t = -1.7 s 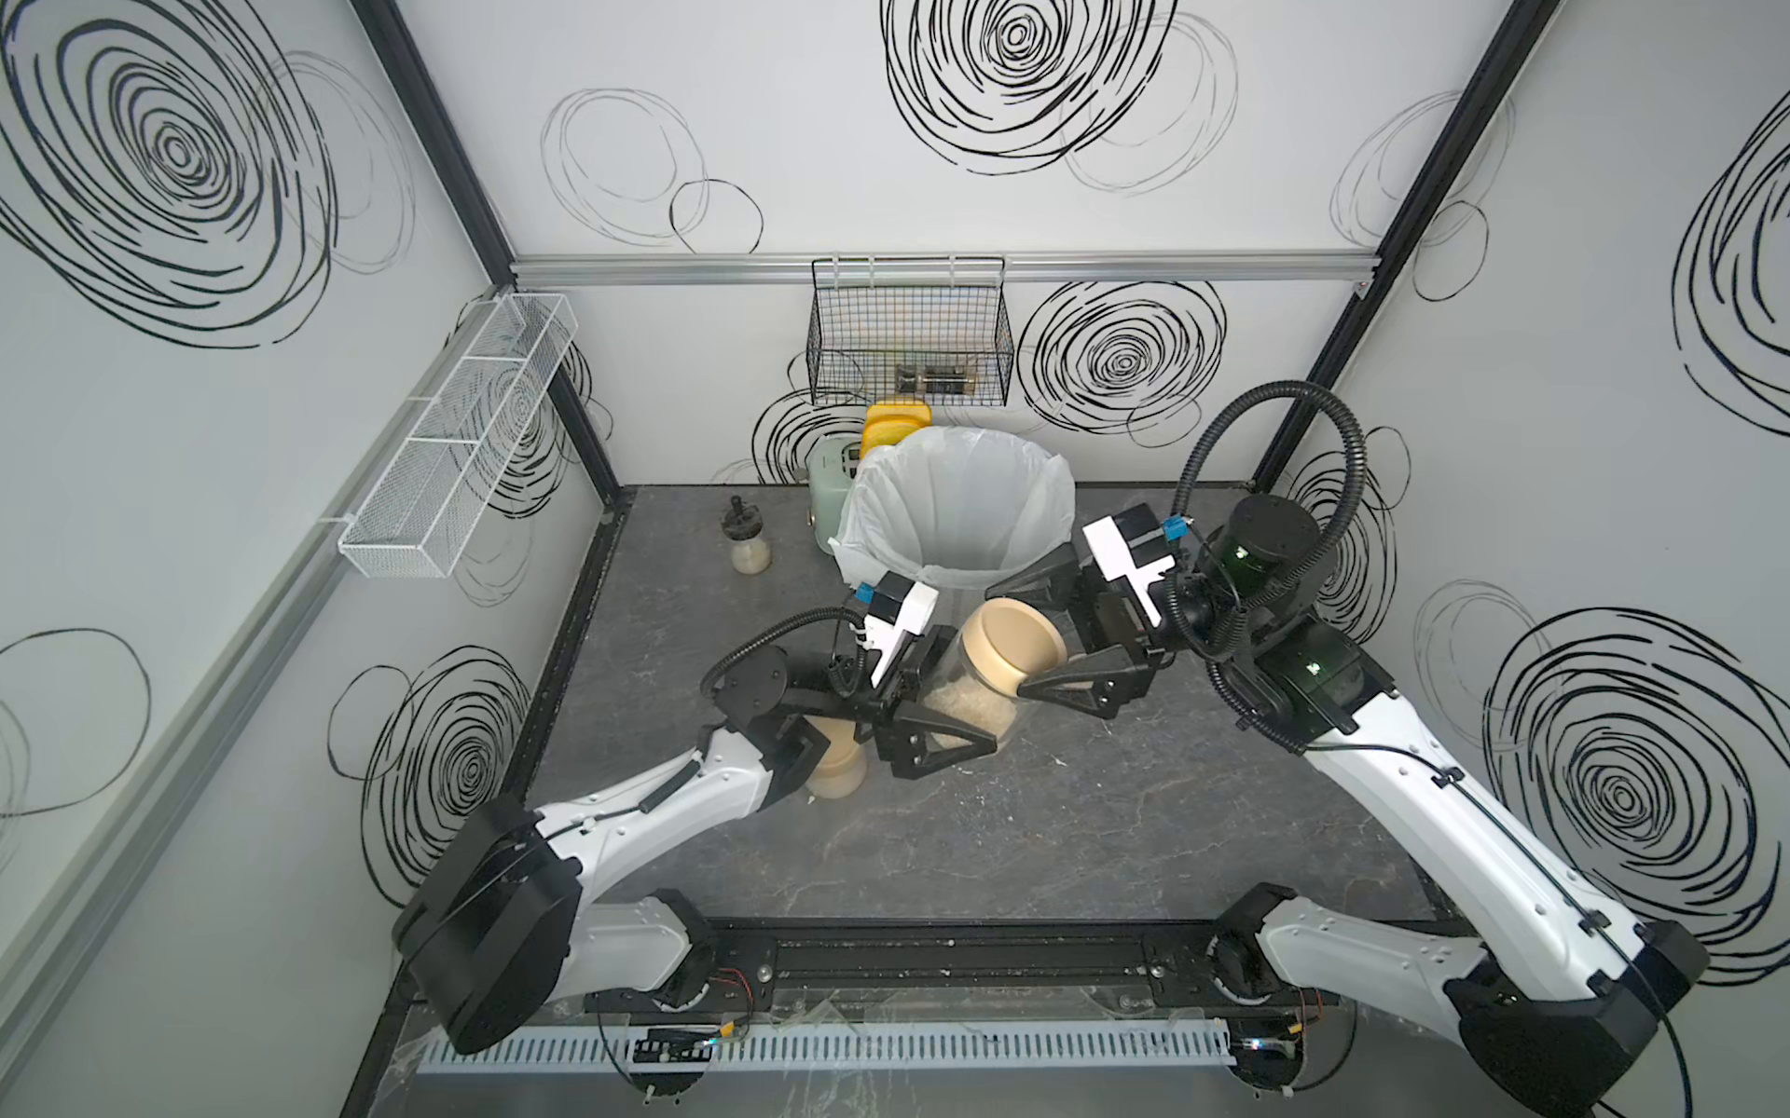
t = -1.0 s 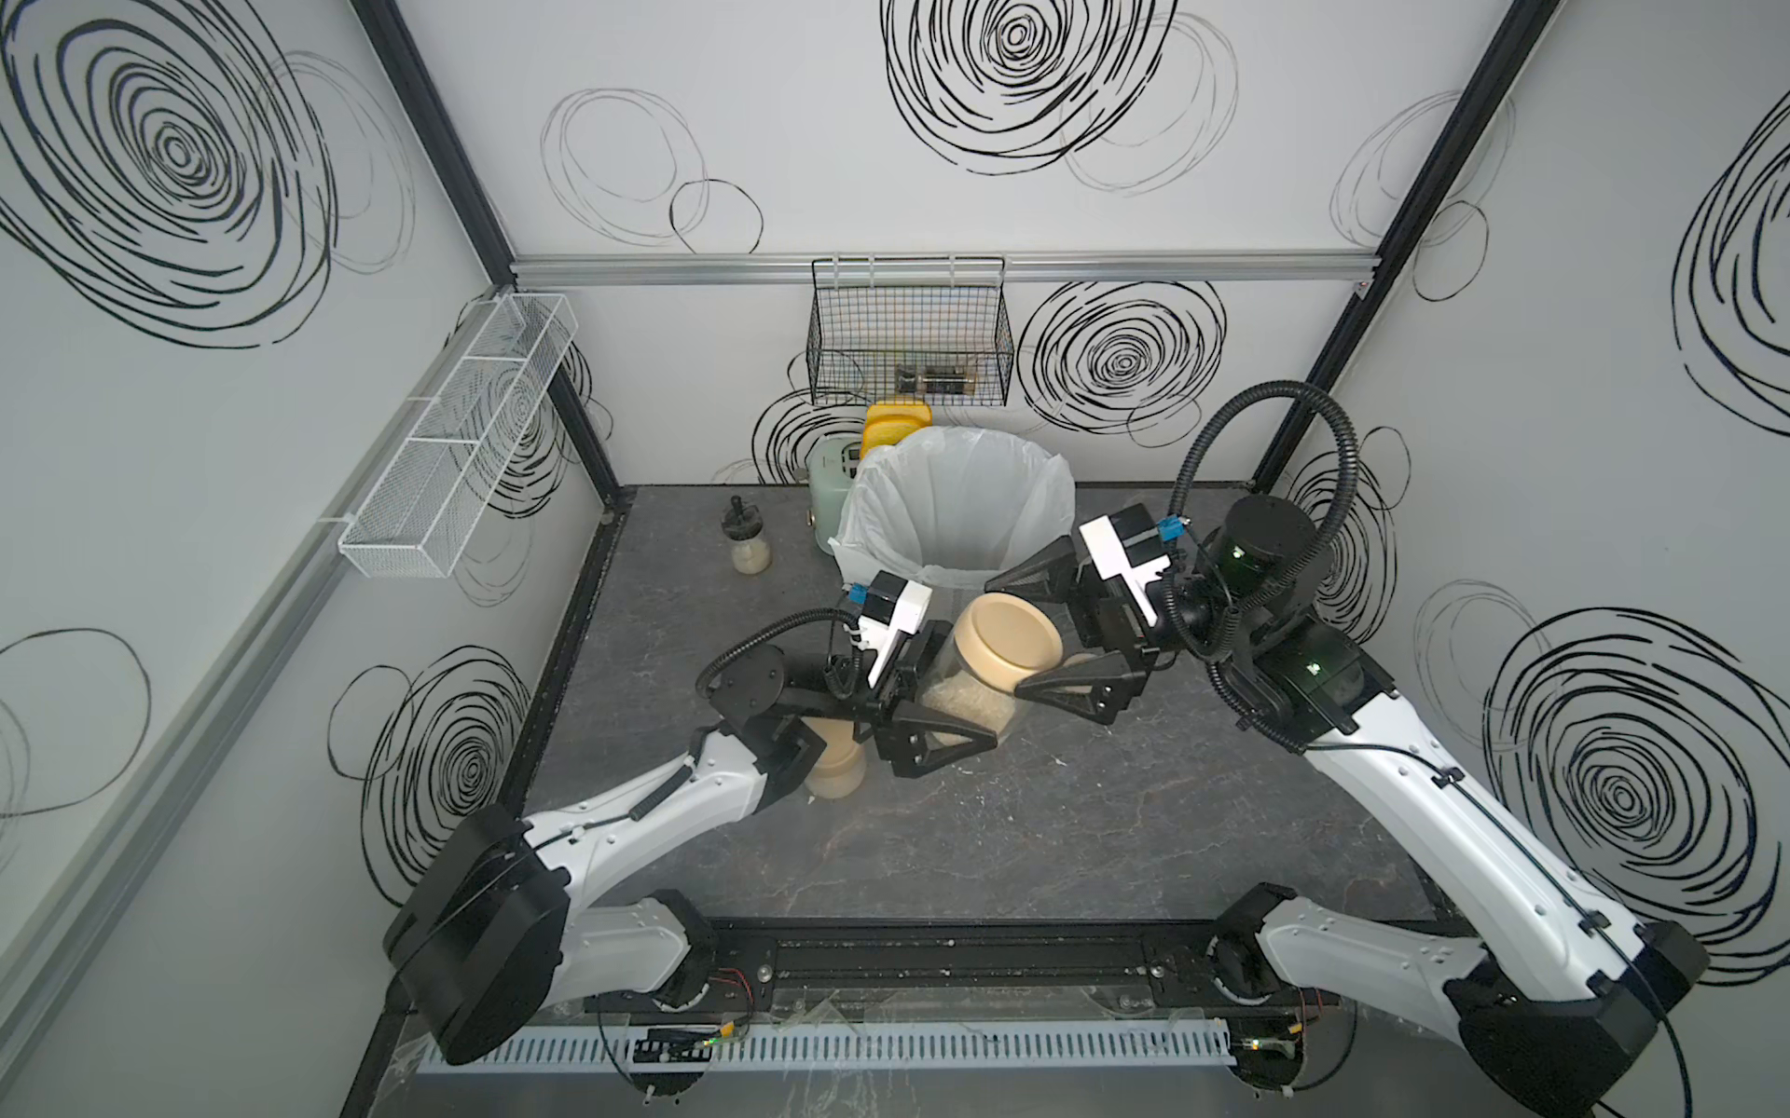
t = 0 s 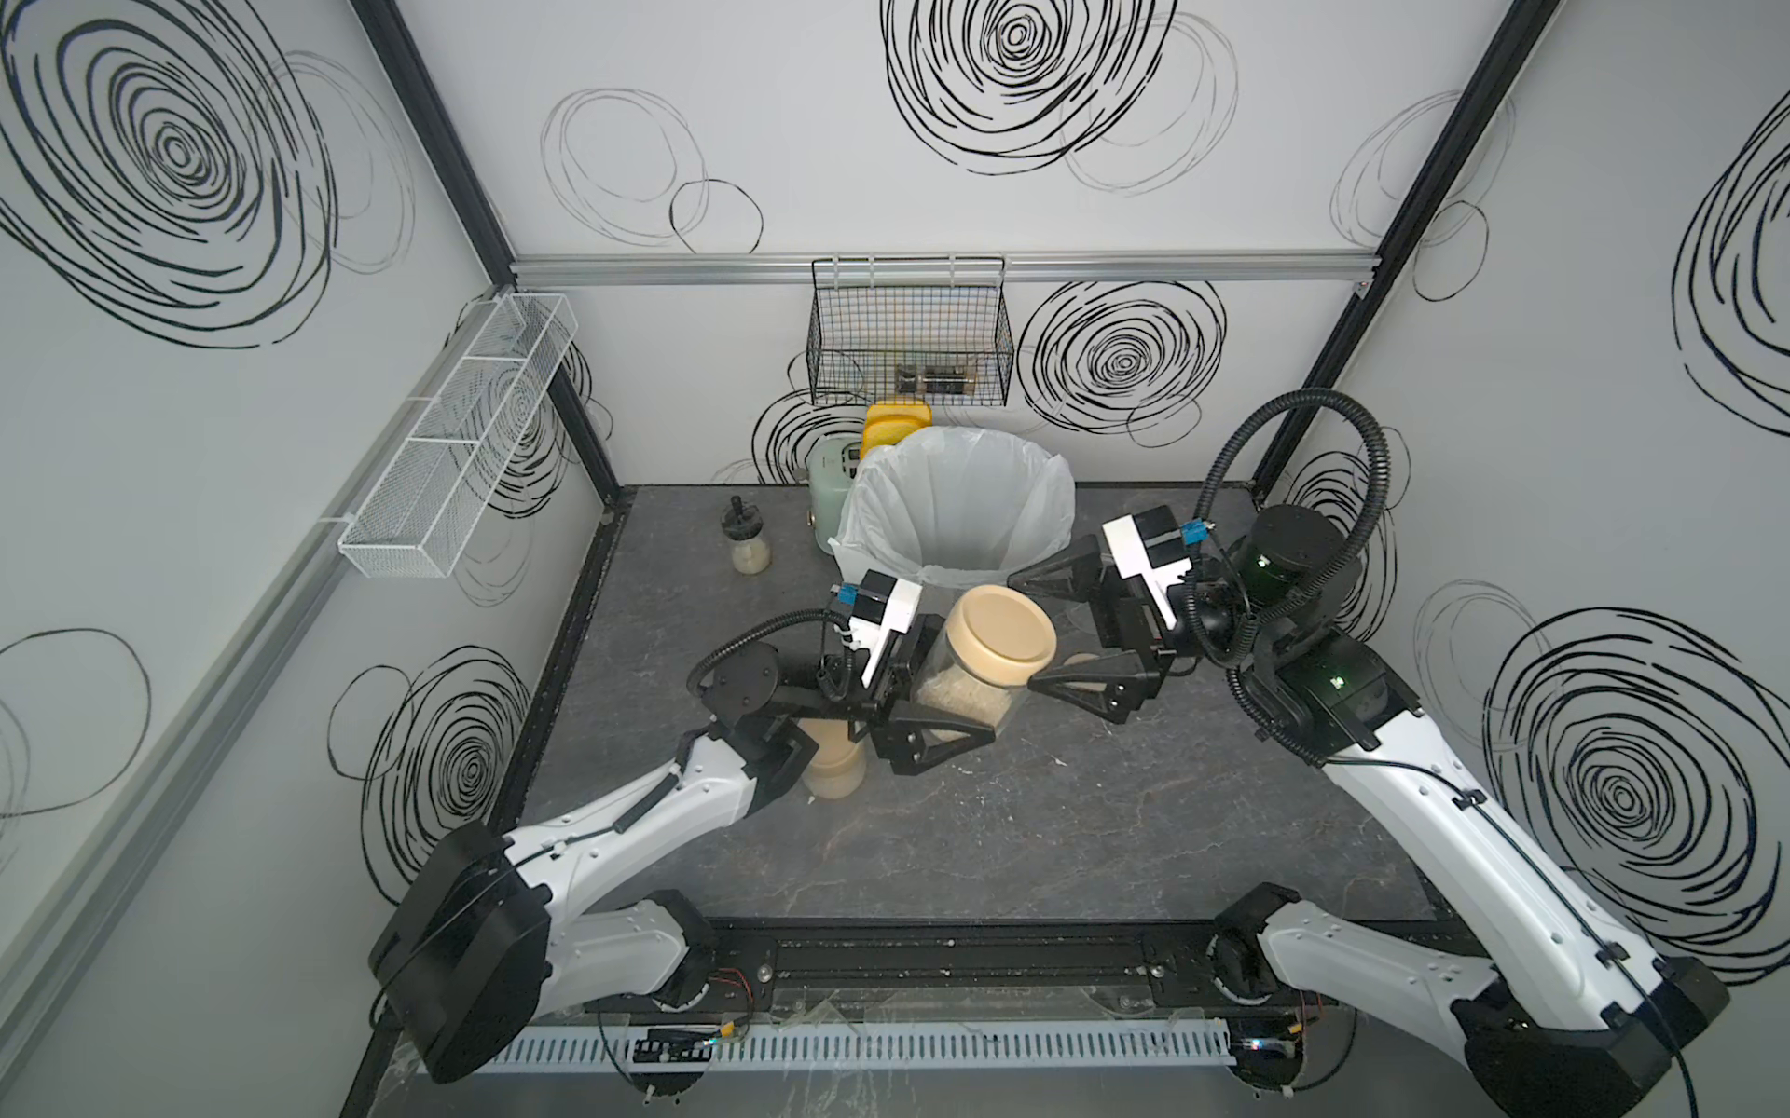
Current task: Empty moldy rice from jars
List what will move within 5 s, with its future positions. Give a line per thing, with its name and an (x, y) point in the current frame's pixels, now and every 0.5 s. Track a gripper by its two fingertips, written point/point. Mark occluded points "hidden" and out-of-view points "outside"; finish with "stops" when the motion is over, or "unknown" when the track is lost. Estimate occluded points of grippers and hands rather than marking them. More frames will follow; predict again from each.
clear glass jar: (973, 674) (954, 663) (943, 652) (947, 651) (954, 659) (954, 657) (954, 656) (954, 654) (961, 671) stops
tan jar lid: (1001, 634) (980, 626) (969, 617) (975, 617) (982, 623) (984, 621) (984, 619) (984, 615) (991, 630) (998, 646) (1022, 637)
left gripper: (996, 732)/(945, 618) (982, 722)/(924, 611) (977, 707)/(911, 612) (987, 695)/(913, 623) (996, 697)/(920, 625) (998, 692)/(920, 624) (998, 689)/(920, 623) (998, 688)/(920, 623) (994, 717)/(931, 627) (990, 746)/(943, 632) (978, 746)/(930, 626)
right gripper: (1029, 682)/(1007, 579) (1040, 673)/(1035, 577) (1047, 643)/(1063, 569) (1021, 601)/(1053, 555) (973, 594)/(1007, 550) (957, 599)/(995, 554) (950, 607)/(987, 560) (948, 618)/(982, 567) (969, 651)/(975, 581) (990, 685)/(968, 595) (1006, 668)/(1005, 591)

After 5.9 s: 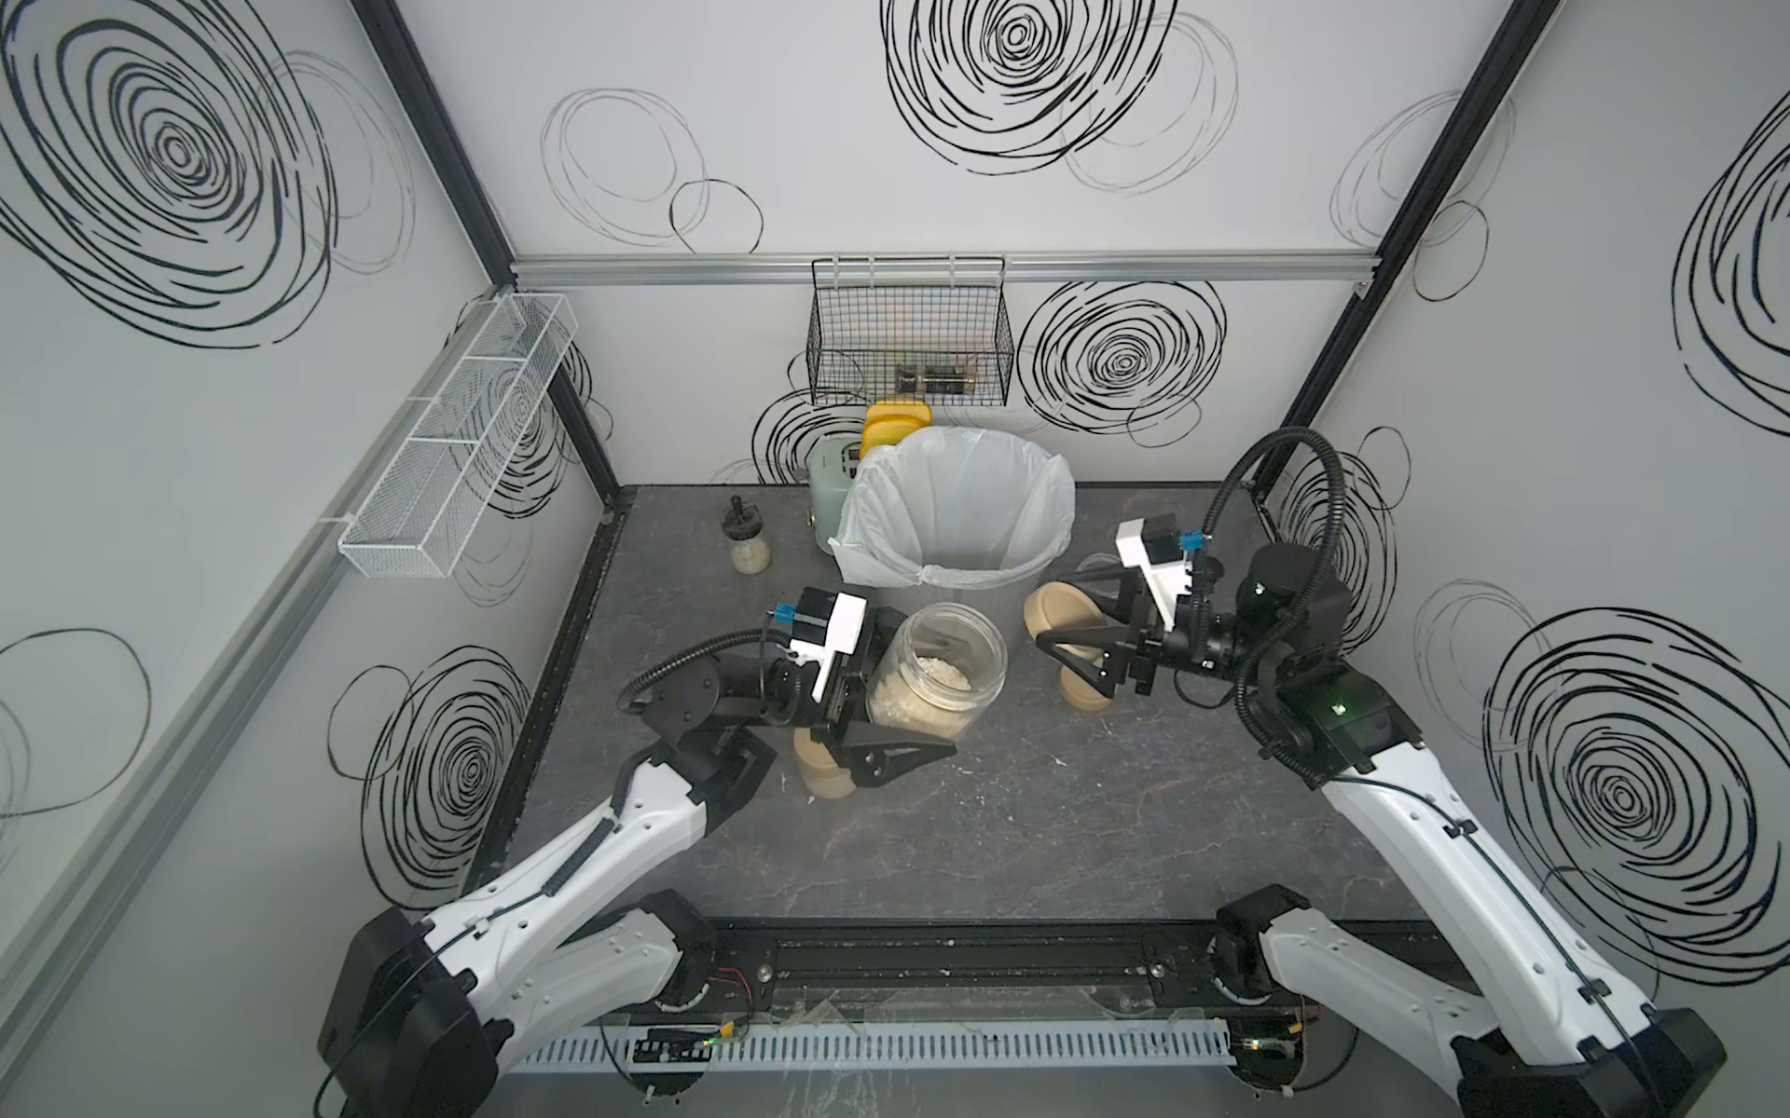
clear glass jar: (937, 674) (937, 668) (937, 665) (940, 663) (940, 662) (940, 660) (937, 651) (943, 598) (940, 520) (951, 484) (951, 486)
tan jar lid: (1066, 620) (1071, 710) (1060, 743) stops
left gripper: (957, 746)/(906, 615) (959, 738)/(906, 609) (962, 735)/(906, 607) (965, 732)/(906, 607) (968, 731)/(906, 607) (968, 728)/(906, 607) (968, 715)/(906, 601) (976, 651)/(912, 559) (976, 562)/(912, 489) (984, 520)/(926, 456) (979, 523)/(929, 456)
right gripper: (1035, 637)/(1071, 584) (1041, 707)/(1088, 690) (1026, 735)/(1080, 735) (1011, 727)/(1074, 730) (1006, 722)/(1075, 728) (1004, 717)/(1079, 725) (1018, 671)/(1085, 676) (1102, 629)/(1163, 617) (1096, 545)/(1163, 509) (1057, 489)/(1091, 428) (1004, 520)/(1015, 470)

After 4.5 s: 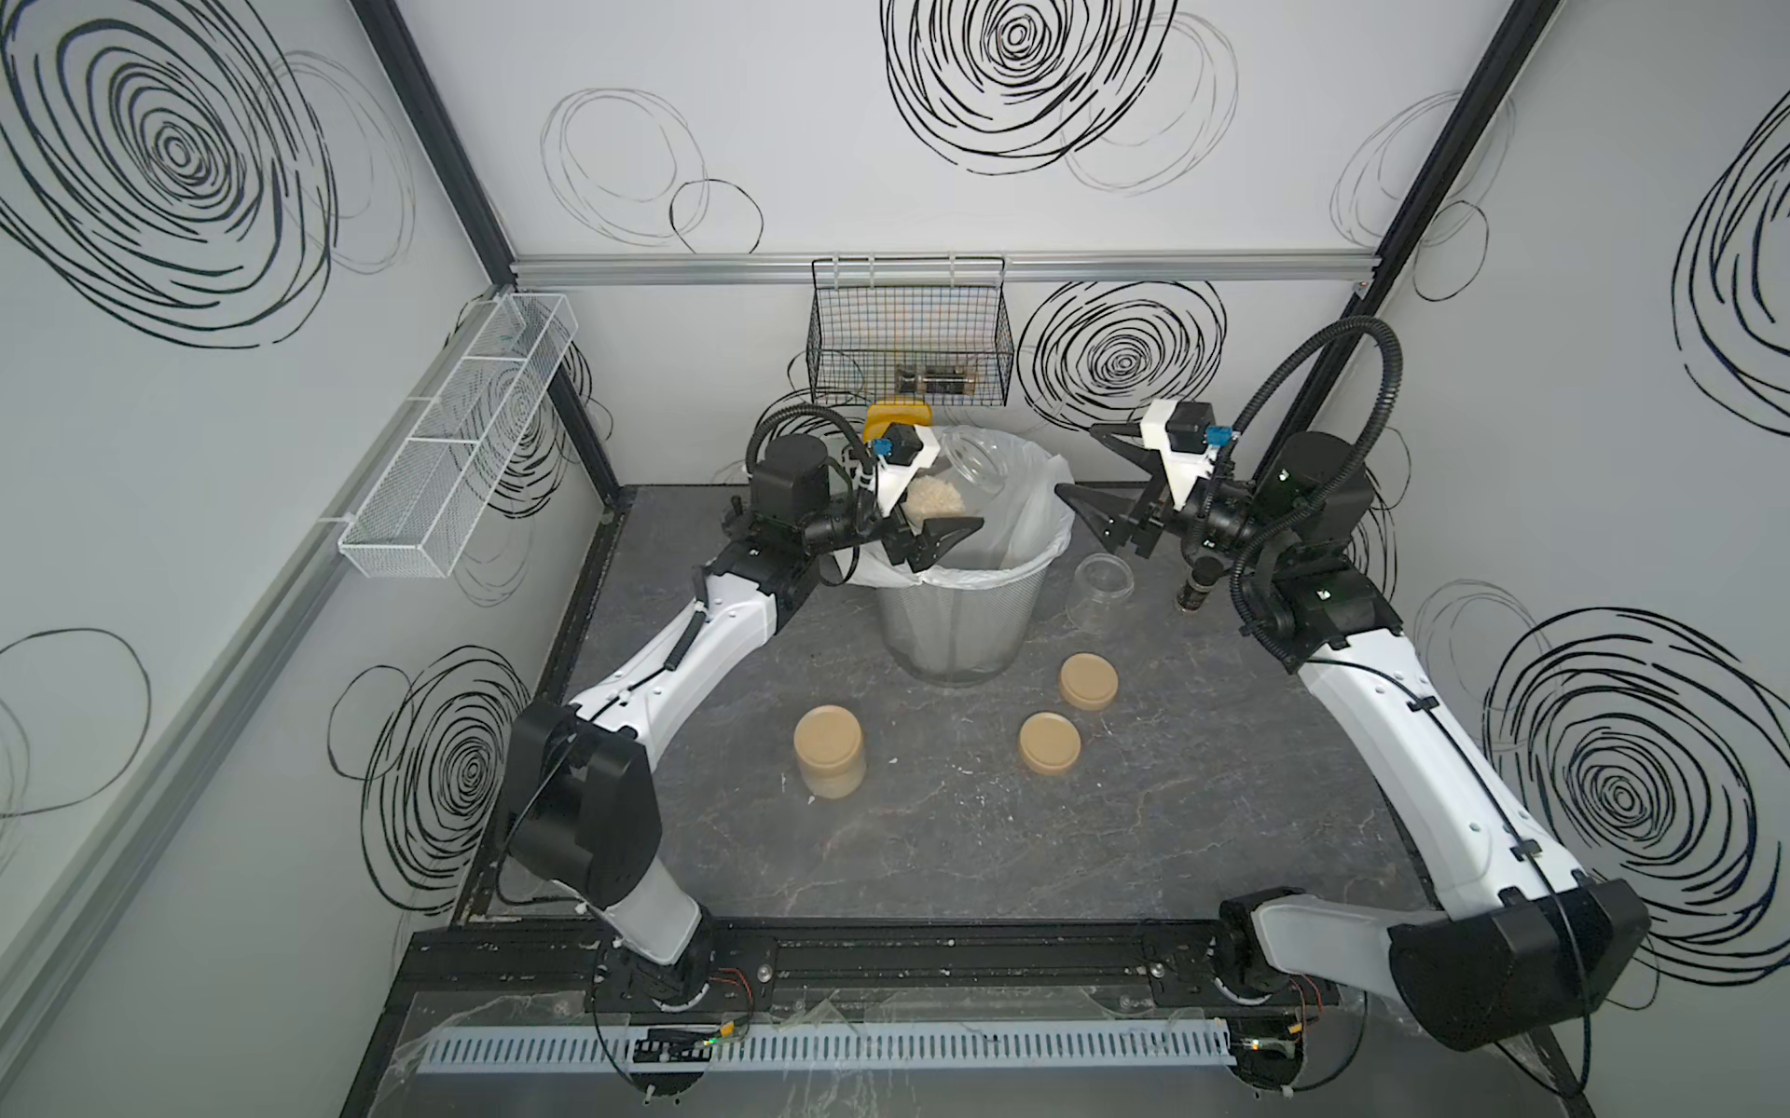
clear glass jar: (951, 484) (951, 486) (959, 495) (961, 495) (966, 493) (973, 489) (980, 479) (987, 469) (995, 461) stops
left gripper: (984, 520)/(926, 456) (979, 523)/(929, 456) (987, 534)/(934, 458) (987, 532)/(936, 454) (987, 532)/(940, 452) (987, 534)/(945, 450) (990, 527)/(945, 446) (993, 520)/(945, 442) (985, 498)/(938, 433) (931, 414)/(901, 405) (917, 463)/(918, 424)
right gripper: (1057, 489)/(1091, 428) (1004, 520)/(1015, 470) (987, 525)/(996, 481) (989, 521)/(1000, 481) (984, 521)/(998, 485) (973, 523)/(993, 492) (981, 511)/(998, 482) (989, 499)/(1003, 472) (995, 489)/(1008, 464) stops

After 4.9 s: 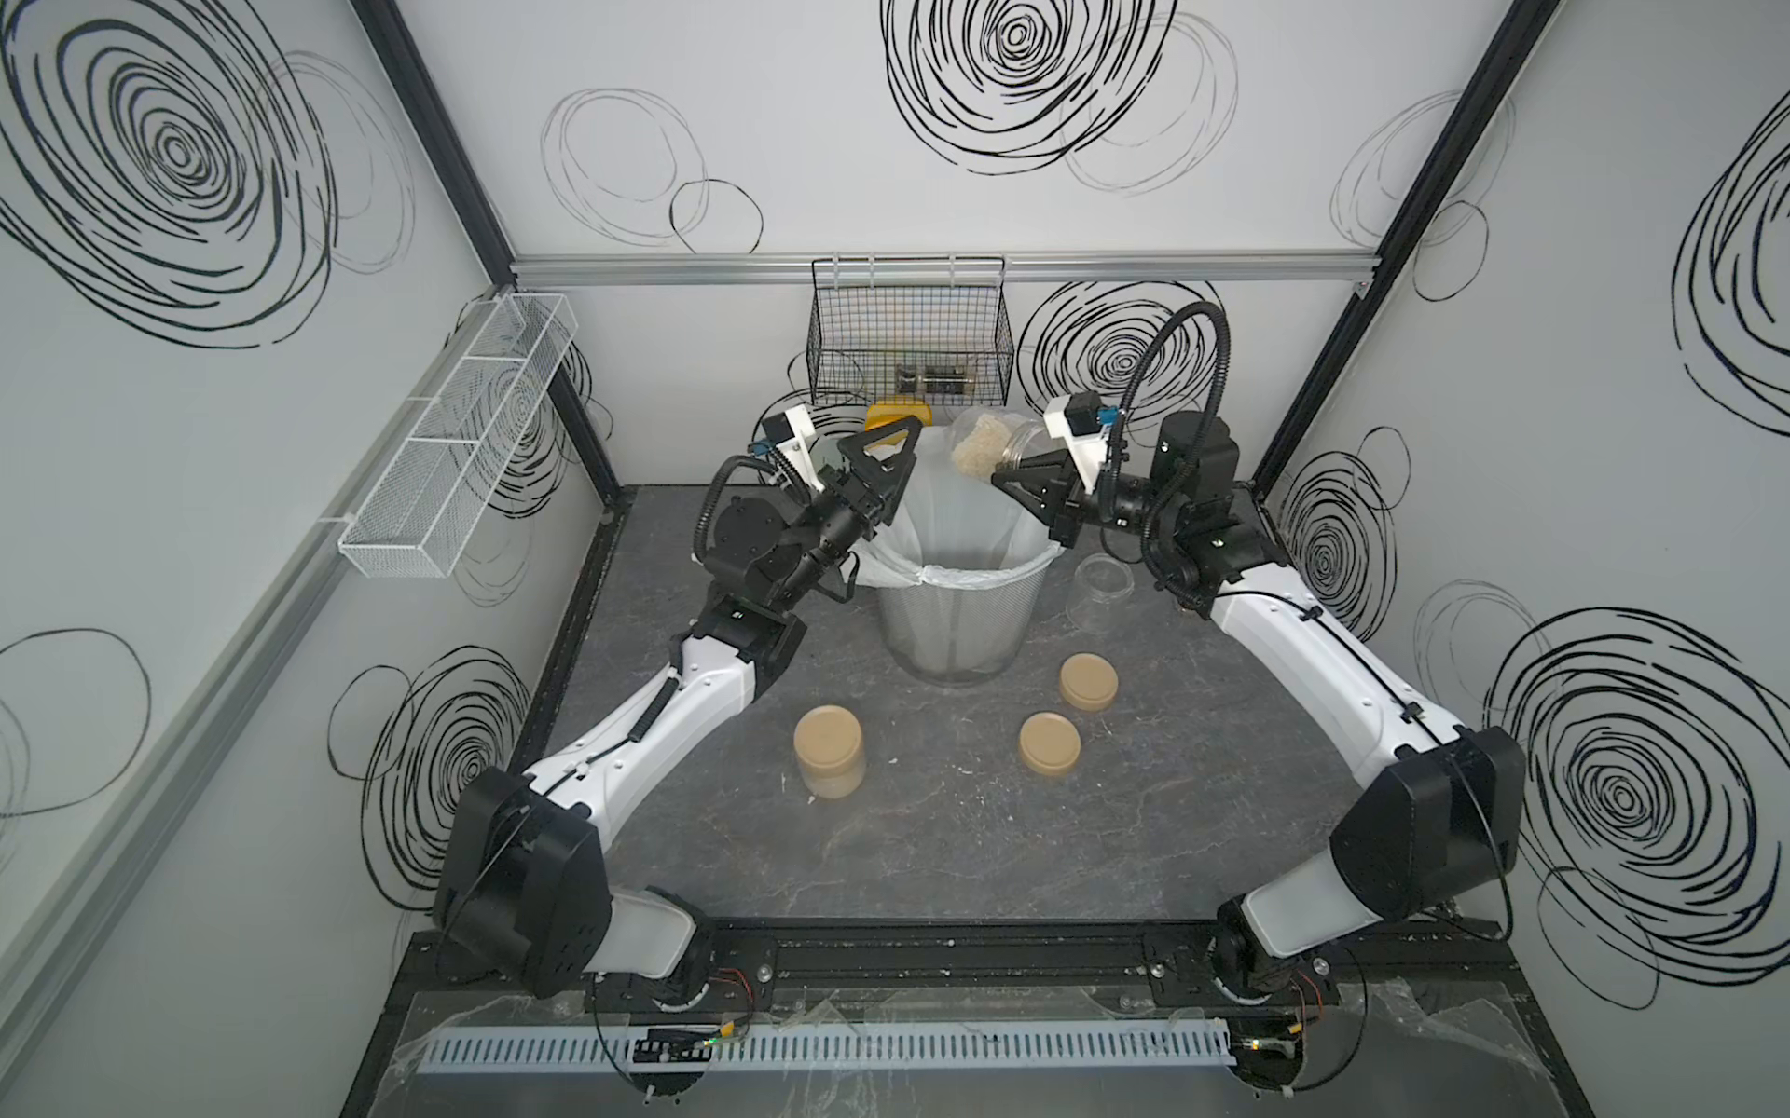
clear glass jar: (1001, 453) (987, 456) (993, 458) (987, 468) (987, 475) (987, 478) (968, 470) (947, 469) (939, 465) stops
left gripper: (915, 456)/(917, 419) (926, 495)/(923, 442) (965, 503)/(954, 444) (973, 503)/(966, 432) (973, 514)/(973, 425) (971, 520)/(976, 428) (943, 509)/(965, 425) (928, 496)/(960, 427) (922, 487)/(966, 425) (917, 476)/(971, 435) (913, 464)/(975, 431)
right gripper: (990, 478)/(1010, 458) (979, 486)/(998, 464) (979, 486)/(998, 467) (976, 497)/(993, 477) (976, 506)/(993, 484) (971, 539)/(1001, 475) (1074, 598)/(1127, 556) (1108, 700)/(1159, 691) (1112, 710)/(1162, 710) stops

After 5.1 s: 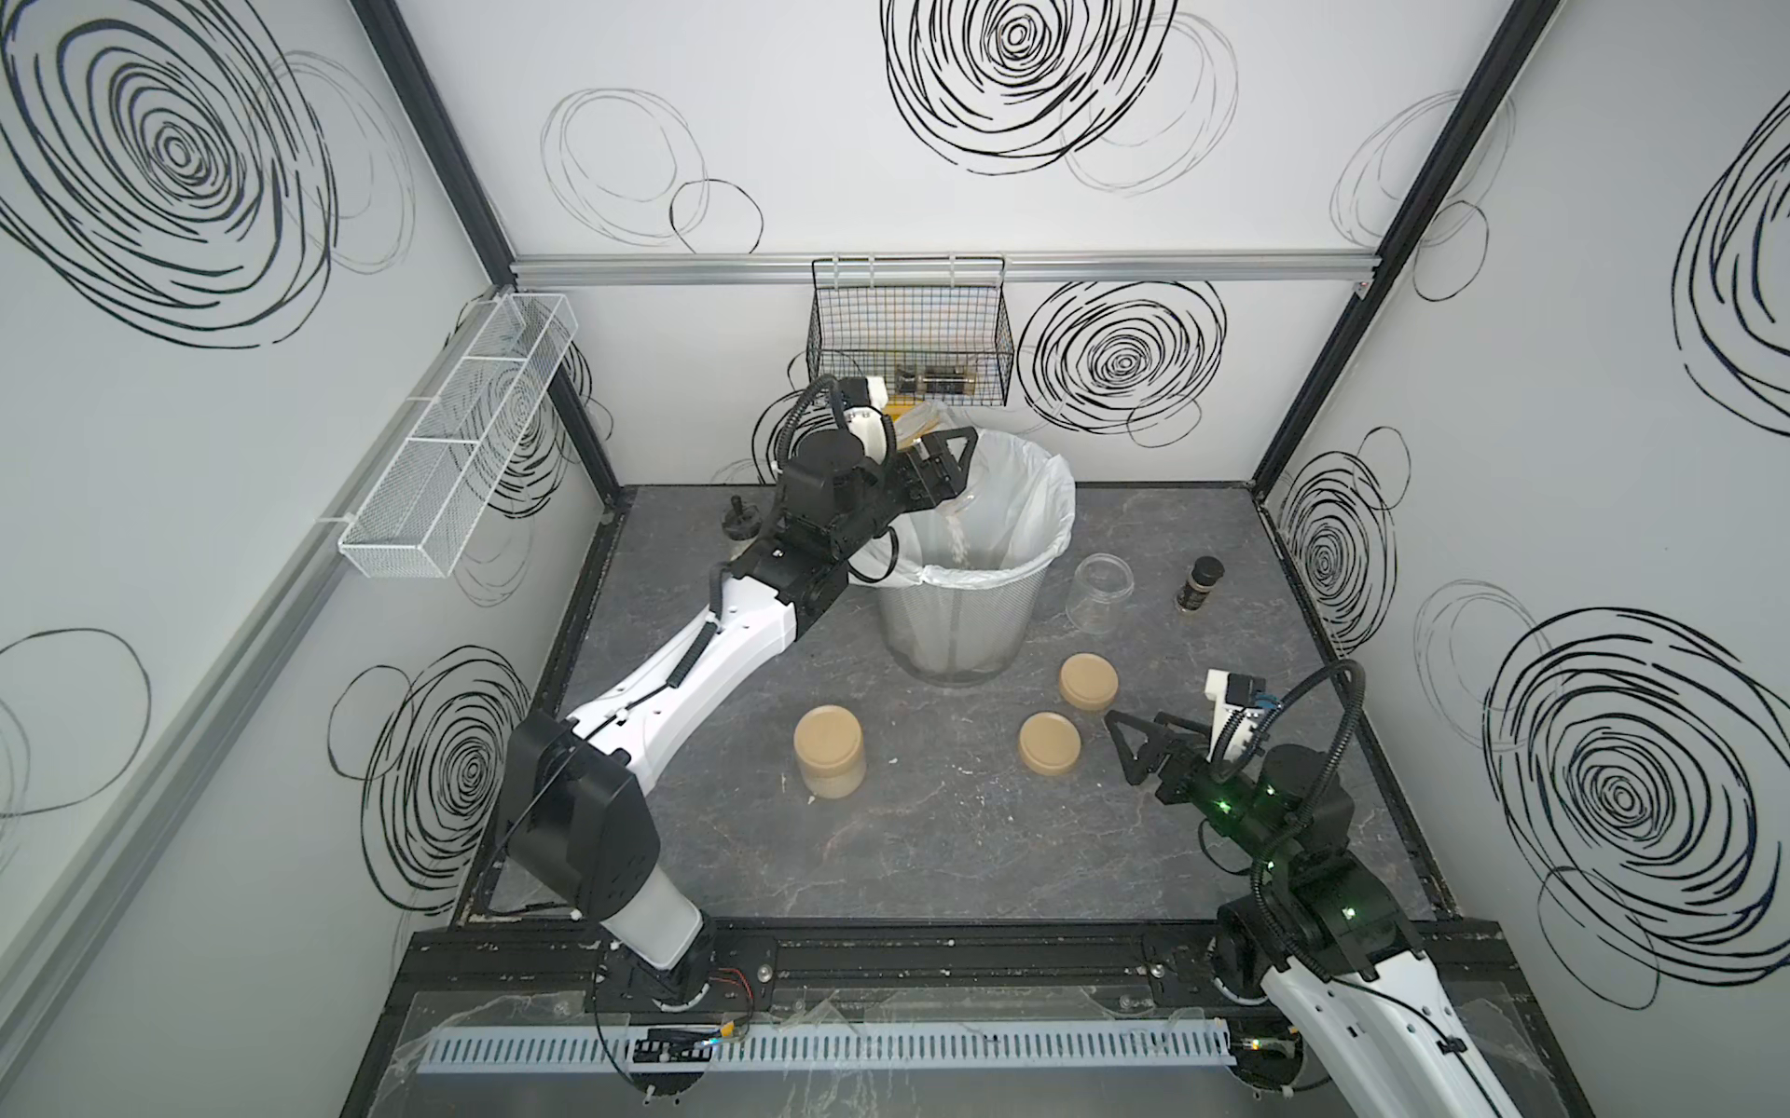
clear glass jar: (934, 453) (948, 450) (967, 454) (980, 465) (972, 457) (967, 458) (965, 470) (956, 452) stops
left gripper: (912, 461)/(976, 430) (920, 453)/(998, 439) (937, 449)/(1009, 453) (949, 451)/(1019, 469) (941, 446)/(1011, 467) (936, 447)/(1007, 470) (935, 459)/(1007, 479) (925, 446)/(1000, 458) (934, 451)/(1012, 464) (932, 447)/(1006, 457) (924, 454)/(998, 460)

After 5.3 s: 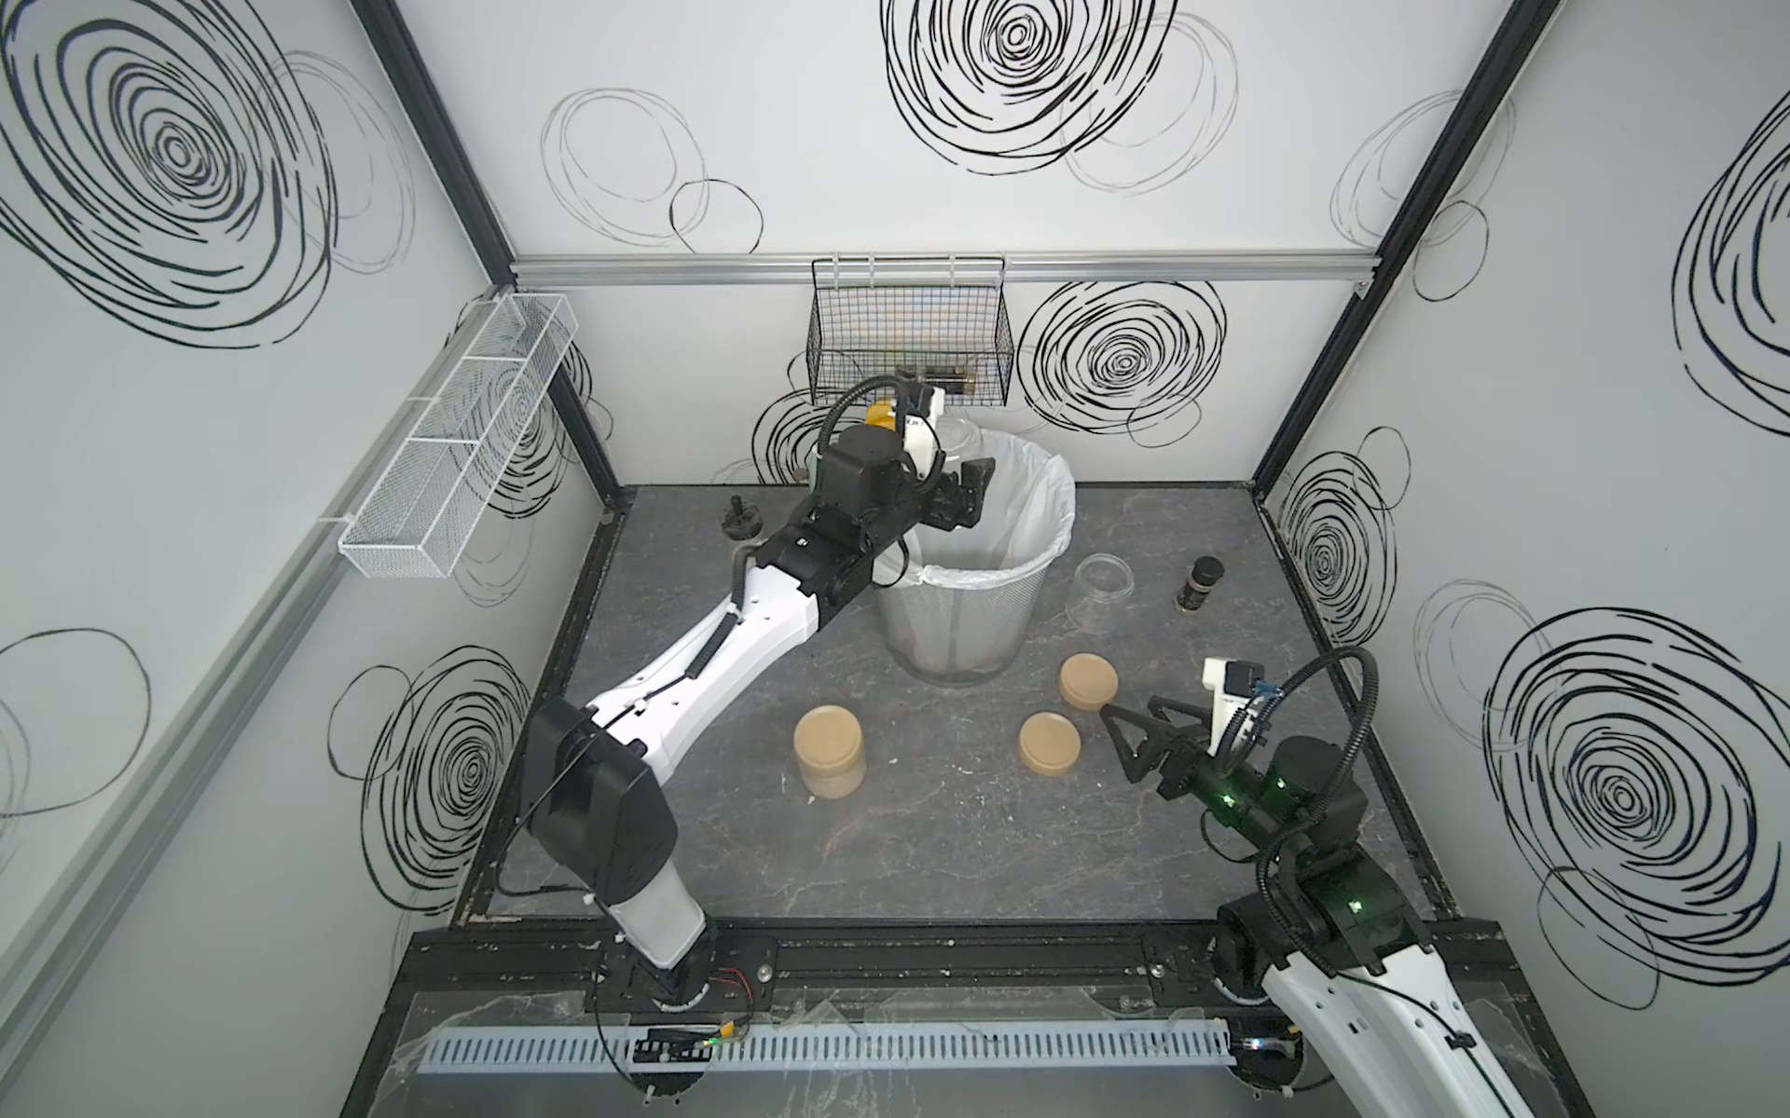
clear glass jar: (951, 461) (938, 454) (933, 460) (963, 470) (993, 484) (1028, 499) (1065, 515) (1102, 531) (1055, 676) (1002, 754) (965, 743)
left gripper: (920, 458)/(993, 461) (913, 458)/(989, 442) (908, 467)/(973, 439) (934, 468)/(993, 435) (962, 476)/(1016, 445) (929, 479)/(971, 446) (881, 480)/(909, 444) (833, 481)/(847, 442) (816, 541)/(824, 491) (807, 569)/(814, 516) (805, 567)/(814, 514)
right gripper: (1102, 707)/(1152, 699) (1086, 670)/(1129, 643) (1063, 593)/(1087, 562) (1010, 555)/(1028, 523) (996, 544)/(1022, 513) (1011, 544)/(1044, 518) (1030, 546)/(1070, 526) (1049, 548)/(1096, 534) (1011, 701)/(1066, 680) (972, 787)/(1023, 769) (948, 777)/(996, 760)

